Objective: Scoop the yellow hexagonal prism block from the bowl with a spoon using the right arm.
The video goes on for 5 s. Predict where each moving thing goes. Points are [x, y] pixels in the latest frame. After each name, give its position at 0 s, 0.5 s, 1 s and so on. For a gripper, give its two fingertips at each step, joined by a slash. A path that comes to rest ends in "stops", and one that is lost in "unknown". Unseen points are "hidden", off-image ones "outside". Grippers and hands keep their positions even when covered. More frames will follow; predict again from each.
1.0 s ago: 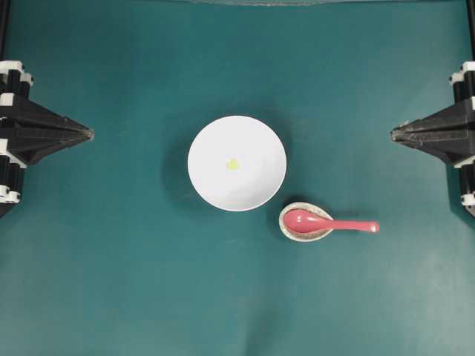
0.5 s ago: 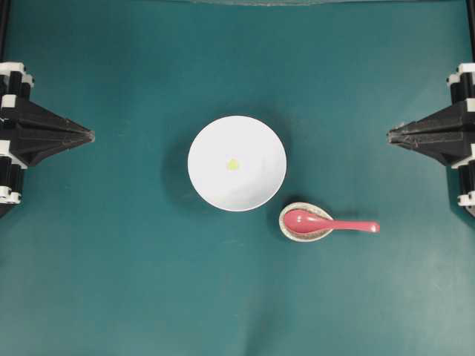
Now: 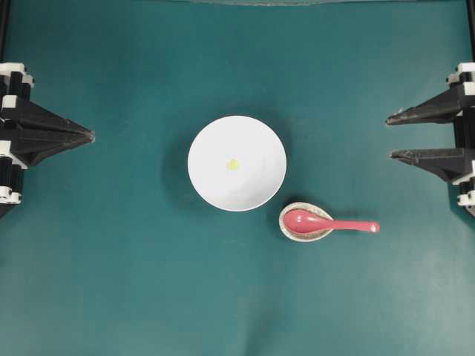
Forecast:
robot's right gripper: [399, 166]/[394, 108] [376, 170]/[373, 116] [337, 202]/[333, 155] [345, 236]/[339, 191] [345, 244]/[340, 202] [341, 242]/[339, 204] [343, 241]/[342, 204] [345, 240]/[344, 202] [343, 239]/[342, 205] [342, 236]/[340, 211] [344, 238]/[341, 211]

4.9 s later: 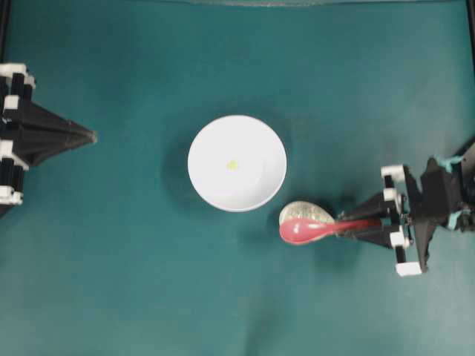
red spoon: [325, 228] [315, 201] [292, 178] [274, 161] [267, 158] [268, 161] [258, 165] [247, 161] [236, 157] [237, 146] [238, 136]
yellow hexagonal prism block: [233, 165] [233, 165] [233, 165] [233, 165] [233, 165] [233, 165] [225, 165] [215, 161] [204, 157] [206, 147] [209, 137]
robot's right gripper: [345, 240]/[342, 213] [333, 214]/[332, 187] [307, 184]/[310, 159] [283, 170]/[287, 146] [277, 167]/[282, 144] [278, 170]/[282, 147] [266, 172]/[271, 148] [250, 166]/[255, 142] [245, 163]/[251, 140] [240, 158]/[246, 134] [243, 150]/[248, 124]

